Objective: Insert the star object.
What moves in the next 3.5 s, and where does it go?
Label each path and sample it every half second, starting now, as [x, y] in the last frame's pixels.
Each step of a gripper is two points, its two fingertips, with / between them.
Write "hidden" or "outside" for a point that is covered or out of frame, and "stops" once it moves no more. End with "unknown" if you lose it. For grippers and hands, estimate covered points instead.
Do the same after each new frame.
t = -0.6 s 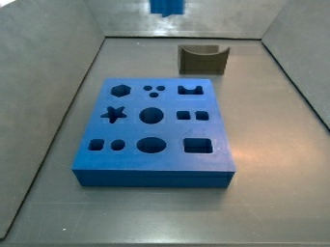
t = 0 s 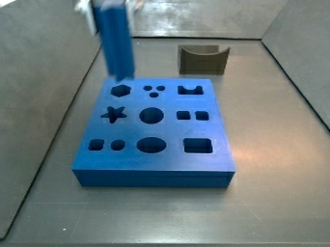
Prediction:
blue star peg: [116, 40] [109, 61] [102, 81] [102, 90] [106, 89] [105, 92] [103, 96] [102, 99]
blue board with shaped holes: [154, 132] [154, 132] [154, 132] [154, 132] [154, 132] [152, 133] [150, 133] [147, 134]
robot gripper: [95, 35]/[131, 32] [89, 56]/[123, 54] [83, 77]/[115, 75] [83, 86]/[115, 83] [88, 87]/[120, 81] [88, 92]/[120, 85] [87, 97]/[119, 90] [86, 102]/[117, 96]

